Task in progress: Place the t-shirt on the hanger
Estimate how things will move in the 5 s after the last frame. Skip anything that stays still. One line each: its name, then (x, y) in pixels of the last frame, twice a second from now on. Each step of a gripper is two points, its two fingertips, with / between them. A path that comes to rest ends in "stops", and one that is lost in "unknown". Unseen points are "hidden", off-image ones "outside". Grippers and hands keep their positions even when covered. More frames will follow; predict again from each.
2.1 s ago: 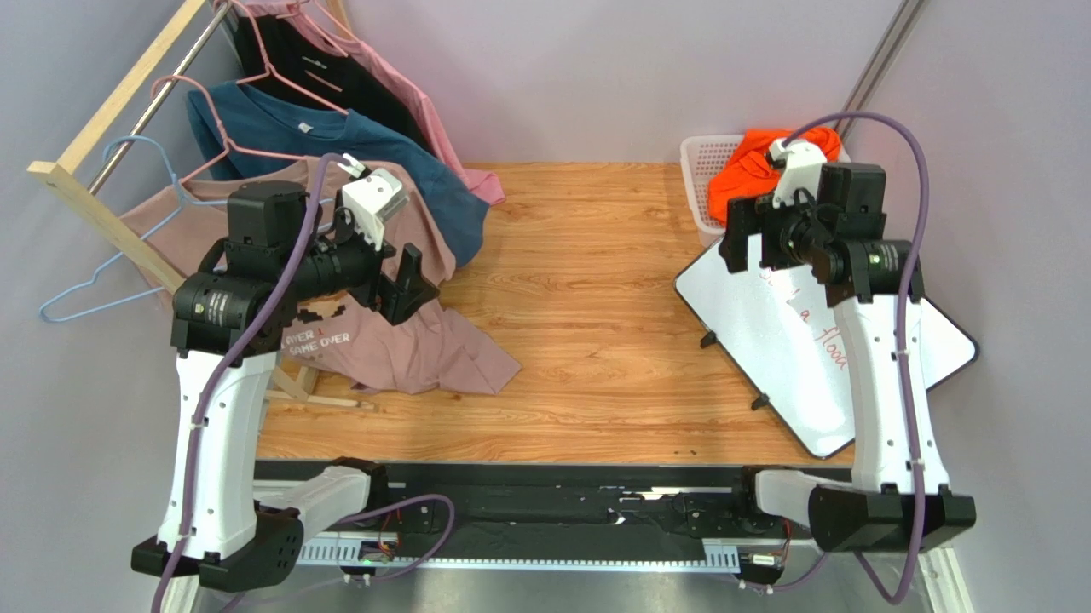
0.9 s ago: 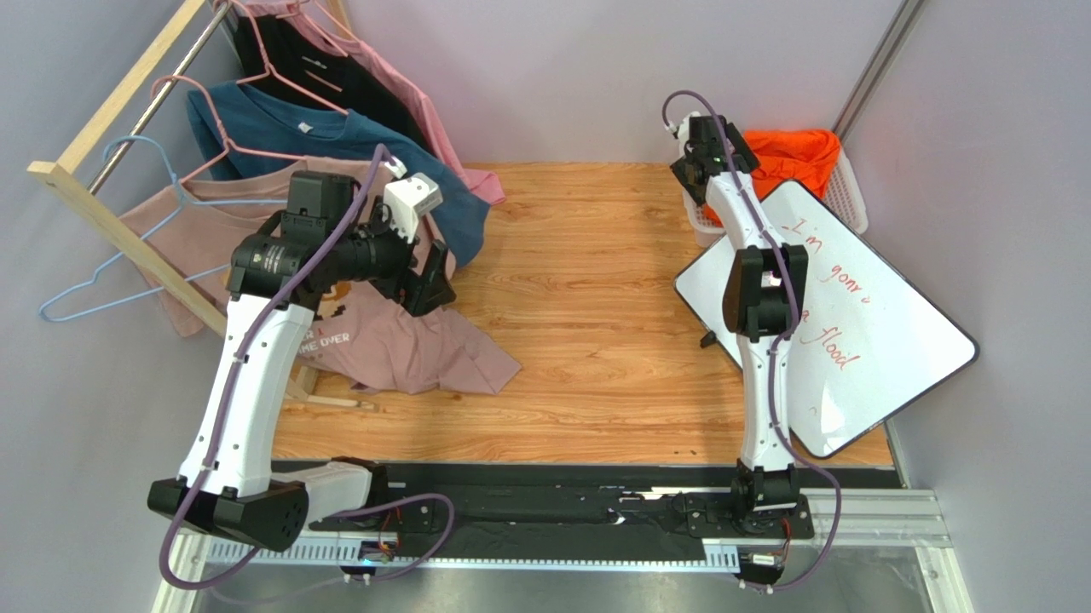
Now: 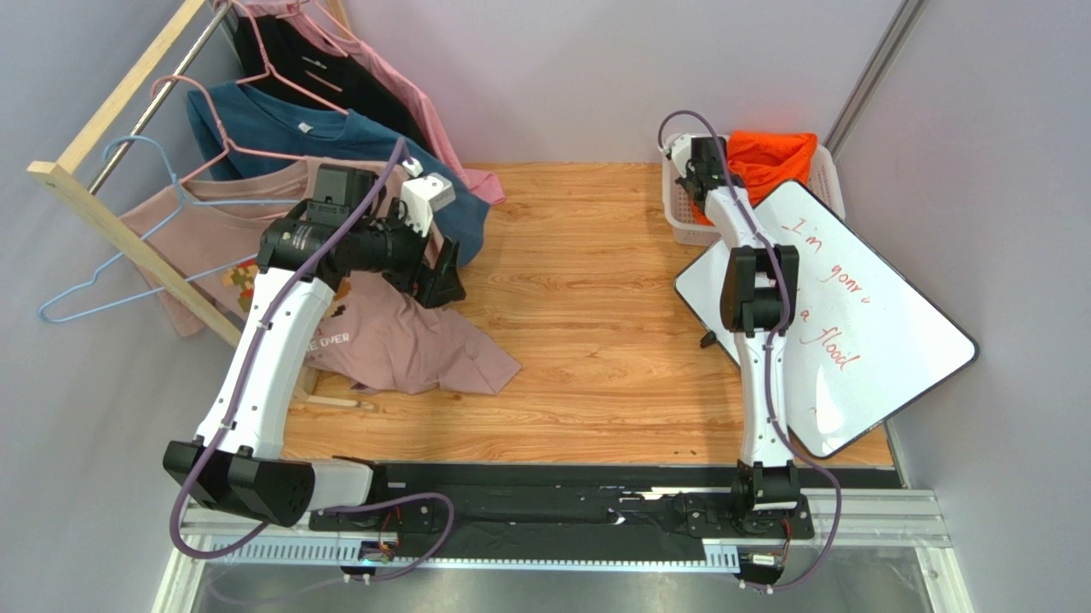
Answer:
orange t-shirt: (755, 174) (745, 174) (703, 107) (610, 227) (565, 356) (559, 405) (559, 405) (559, 405) (559, 405) (560, 388) (561, 353)
robot's left gripper: (432, 268)/(465, 295) (435, 268)/(467, 294) (431, 264)/(465, 291) (428, 262)/(462, 293) (451, 339)/(467, 381) (435, 336)/(458, 371) (421, 333)/(450, 369) (448, 340)/(469, 372) (476, 341)/(498, 370) (495, 356)/(495, 356) (463, 228)/(463, 228)
robot's right gripper: (717, 199)/(718, 198) (733, 149)/(733, 148) (721, 26)/(721, 25) (676, 8)/(677, 8) (624, 310)/(649, 303) (533, 368)/(554, 355) (492, 388)/(508, 379) (533, 329)/(553, 314) (586, 306)/(611, 296) (623, 286)/(623, 286) (671, 179)/(671, 179)

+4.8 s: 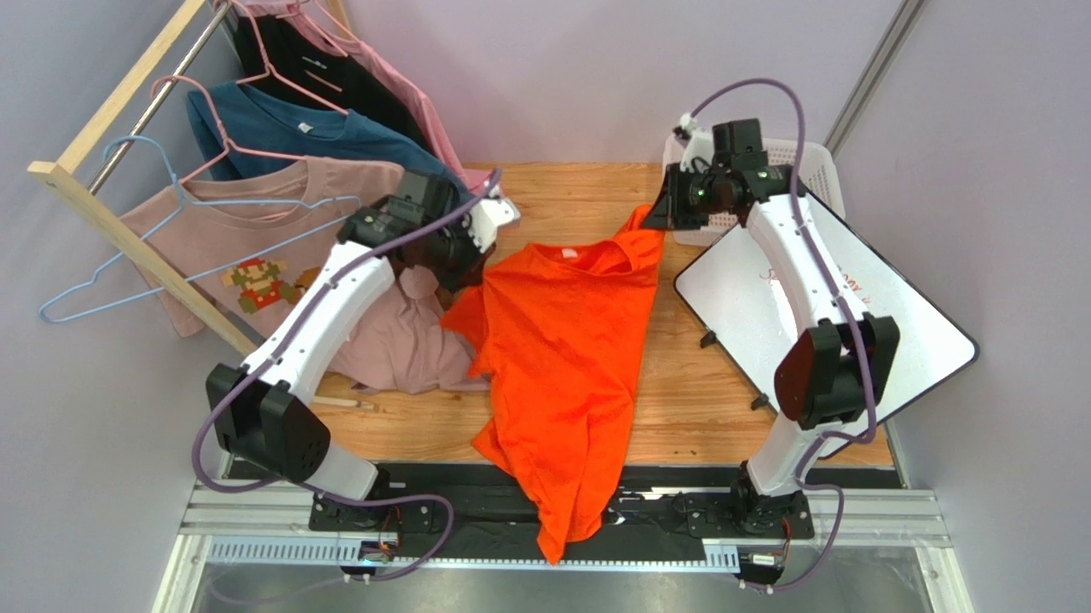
orange t-shirt: (561, 361) (563, 341) (568, 369) (571, 387) stops
light blue wire hanger: (196, 238) (196, 238) (196, 238) (196, 238) (196, 238) (196, 238) (196, 238) (196, 238) (208, 213) stops
robot's left gripper: (480, 283)/(480, 283) (432, 284)/(432, 284) (456, 402)/(456, 402) (461, 412)/(461, 432) (407, 290)/(442, 344) (277, 250)/(324, 234) (241, 224)/(279, 192) (225, 205)/(257, 170) (239, 182)/(245, 177) (256, 167)/(256, 167) (216, 190)/(253, 160)
robot's right gripper: (647, 226)/(647, 226) (695, 246)/(695, 246) (670, 369)/(670, 369) (673, 357)/(694, 360) (649, 300)/(691, 295) (632, 259)/(671, 251) (633, 258)/(672, 248) stops

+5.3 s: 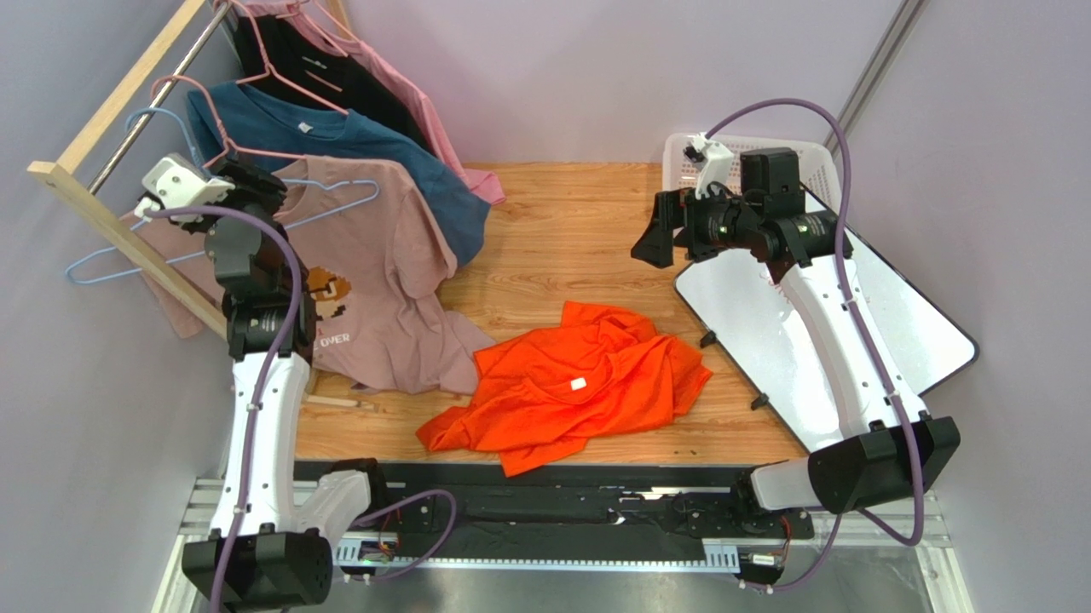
light blue wire hanger: (215, 209) (185, 201) (217, 207) (326, 226) (405, 237) (449, 235) (574, 275) (620, 361) (637, 357) (644, 374) (639, 382)
robot's left gripper: (210, 176)/(234, 151) (225, 151)/(225, 151) (269, 168)/(269, 168) (388, 189)/(388, 189) (458, 206)/(458, 206) (446, 227)/(466, 223) (445, 319)/(473, 365) (475, 366)/(474, 411) (513, 381)/(510, 413) (520, 388)/(519, 394) (528, 398)/(528, 398)
robot's right gripper: (634, 253)/(673, 242) (634, 256)/(674, 244) (632, 253)/(670, 241) (567, 260)/(597, 230) (451, 290)/(473, 253) (472, 281)/(472, 281) (618, 314)/(618, 314) (668, 375)/(668, 375) (690, 365)/(690, 364) (688, 379)/(688, 379) (682, 390)/(682, 390)

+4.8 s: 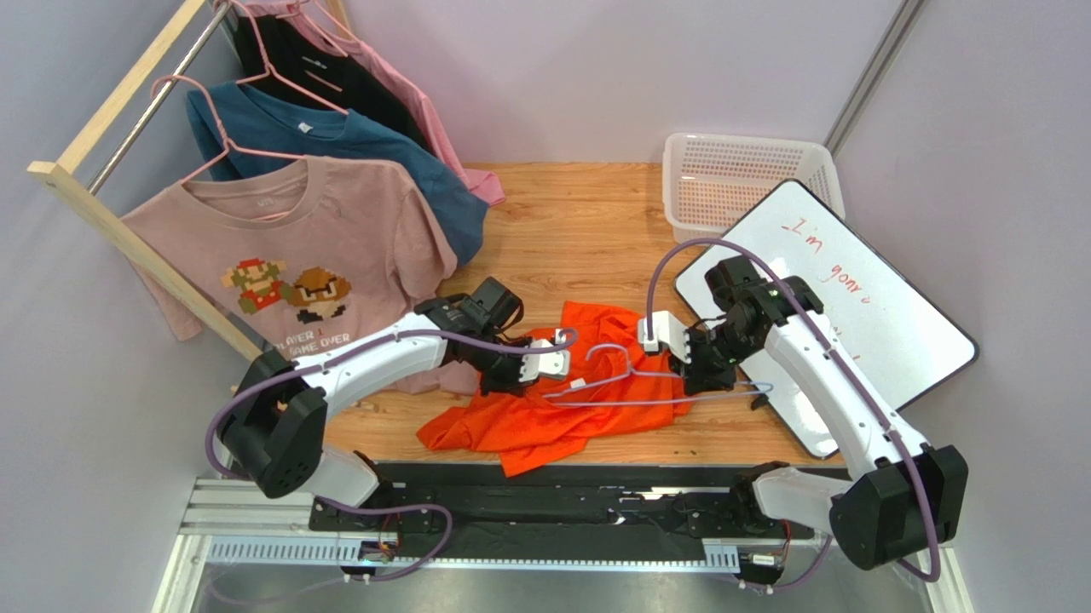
light blue wire hanger: (644, 383) (628, 380) (611, 386) (582, 379) (567, 383) (560, 379) (543, 398) (533, 403) (529, 399) (510, 357) (525, 349)
robot's left gripper: (524, 397)/(524, 397) (532, 390)/(532, 390) (531, 387)/(531, 387) (540, 375)/(537, 392) (494, 368)/(496, 417) (536, 380)/(536, 393) (529, 398)/(529, 398) (525, 413)/(525, 413) (518, 407)/(518, 407) (495, 368)/(495, 368) (512, 362)/(512, 362)
robot's right gripper: (687, 391)/(687, 391) (662, 385)/(662, 384) (649, 394)/(648, 394) (625, 393)/(625, 393) (610, 402)/(609, 401) (603, 400)/(603, 400) (605, 387)/(603, 347) (547, 383)/(566, 347) (569, 380)/(571, 377) (640, 346)/(640, 346) (630, 330)/(630, 330)

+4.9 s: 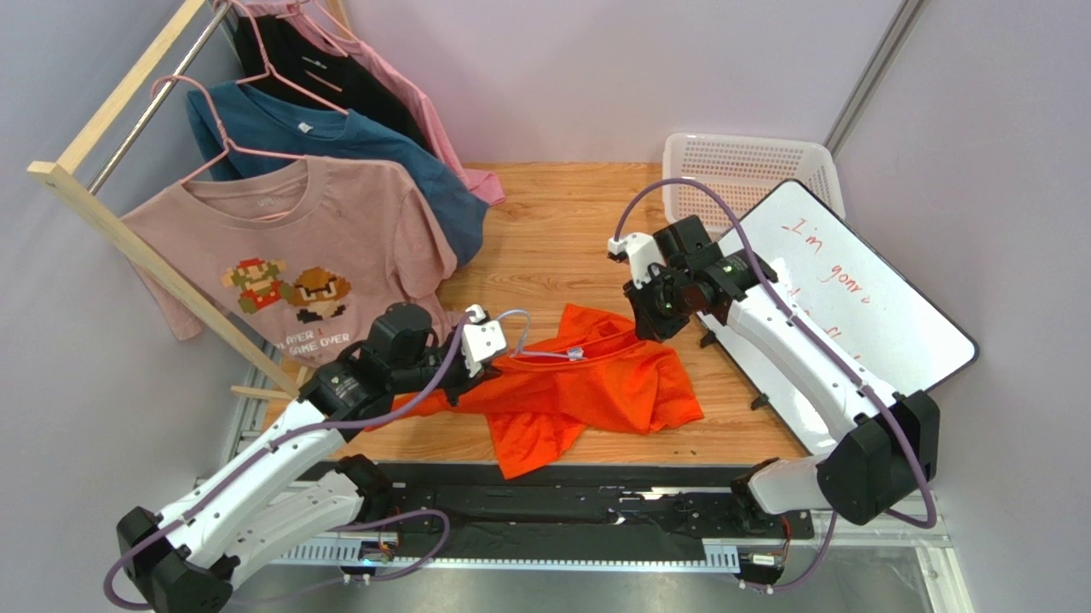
orange t-shirt: (563, 383) (561, 379) (561, 376) (562, 376) (565, 377) (560, 371) (524, 355) (463, 344) (449, 356) (438, 358) (434, 360)
light blue wire hanger: (520, 351) (541, 343) (552, 339) (559, 337) (579, 329) (572, 308) (499, 275) (410, 253) (376, 275) (363, 280) (358, 284)
robot's left gripper: (501, 372)/(501, 372) (543, 336)/(543, 336) (548, 343)/(548, 343) (547, 345)/(547, 345) (519, 348)/(520, 351) (479, 330)/(486, 350) (419, 298)/(444, 323) (430, 307)/(450, 322) (429, 305)/(445, 315) (416, 314)/(433, 327) (417, 308)/(433, 318)
robot's right gripper: (641, 335)/(641, 335) (603, 335)/(614, 314) (594, 335)/(602, 305) (566, 332)/(566, 331) (586, 326)/(586, 326) (597, 313)/(597, 313) (505, 306)/(505, 305) (408, 259)/(408, 259) (366, 275)/(367, 275) (360, 271)/(360, 271) (356, 285)/(356, 285)

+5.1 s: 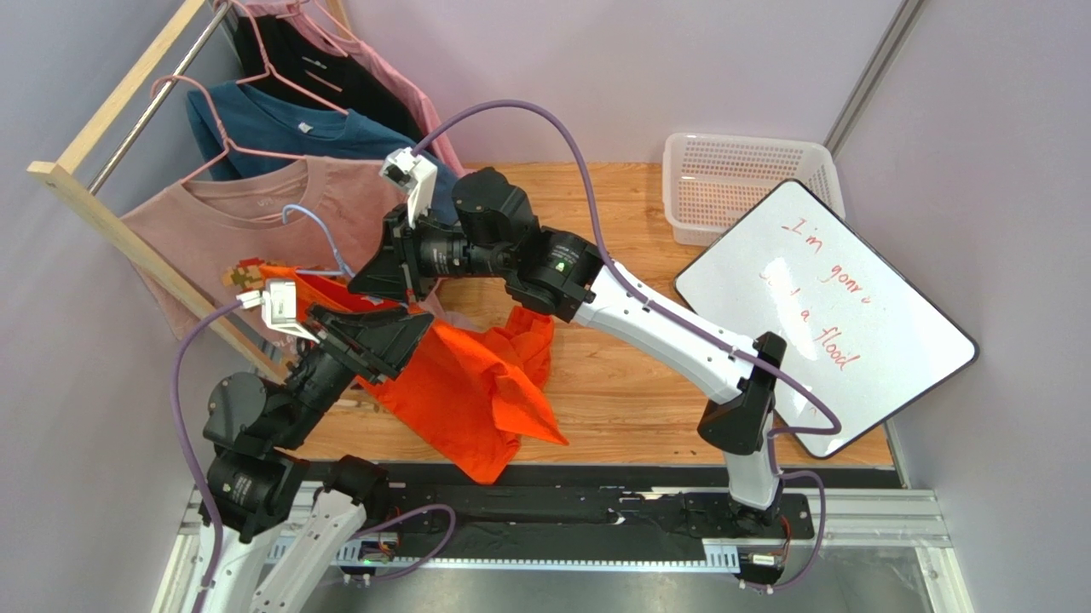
orange t-shirt: (433, 361) (424, 355) (391, 323) (370, 330) (354, 327) (358, 335) (362, 345) (348, 342) (328, 344) (331, 339) (307, 317)
light blue wire hanger: (356, 286) (353, 285) (340, 269) (301, 284) (280, 277) (291, 282) (283, 307) (267, 319) (254, 323) (247, 277) (218, 226)
robot's left gripper: (415, 304)/(430, 309) (411, 288)/(413, 288) (384, 277)/(384, 277) (340, 284)/(340, 284) (304, 283)/(304, 283) (321, 289)/(321, 289) (321, 330)/(321, 330) (309, 337)/(309, 337) (310, 348)/(310, 348) (298, 289)/(298, 289) (266, 223)/(266, 223)
robot's right gripper: (351, 284)/(352, 284) (345, 282)/(346, 281) (329, 280)/(351, 261) (414, 224)/(451, 198) (472, 200)/(512, 174) (490, 215)/(530, 188) (465, 279)/(490, 245) (385, 425)/(389, 368) (369, 413)/(369, 412) (373, 334)/(390, 280) (413, 310)/(436, 251)

